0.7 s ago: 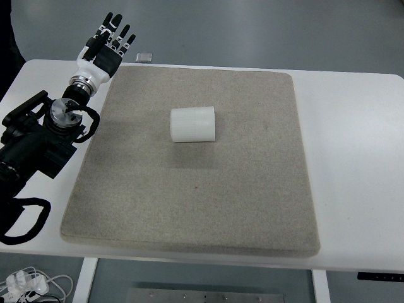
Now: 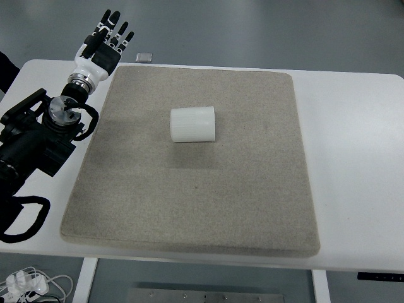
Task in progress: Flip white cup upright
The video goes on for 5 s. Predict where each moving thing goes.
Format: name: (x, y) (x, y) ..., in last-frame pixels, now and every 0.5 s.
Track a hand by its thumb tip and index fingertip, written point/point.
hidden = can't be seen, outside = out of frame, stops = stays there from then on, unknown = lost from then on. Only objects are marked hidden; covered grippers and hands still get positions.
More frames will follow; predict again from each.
white cup: (193, 124) (193, 124) (193, 124) (193, 124) (193, 124) (193, 124) (192, 125) (192, 126) (191, 125) (196, 118) (193, 94)
black and white robot hand: (117, 13)/(109, 11) (144, 38)/(145, 20) (171, 62)/(182, 30) (197, 88)/(218, 40) (184, 120)/(214, 81) (185, 132)/(216, 98) (189, 138)/(220, 105) (191, 142)/(220, 110) (191, 142)/(219, 111) (195, 132)/(220, 101) (193, 104)/(208, 68)

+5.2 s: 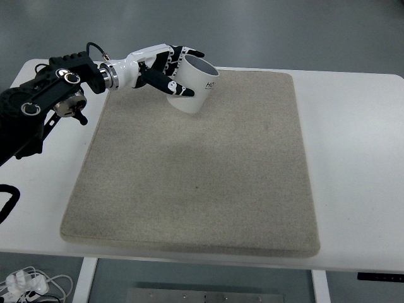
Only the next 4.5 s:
white cup: (193, 85) (183, 77) (173, 89) (181, 94) (181, 98) (179, 103) stops
black and white robot hand: (193, 93)/(203, 55) (182, 87)/(186, 44) (174, 100)/(172, 58) (184, 105)/(179, 63) (185, 107)/(178, 66) (187, 106)/(177, 62) (170, 67)/(155, 22) (139, 28)/(114, 0) (125, 21)/(106, 7) (116, 16)/(100, 11)

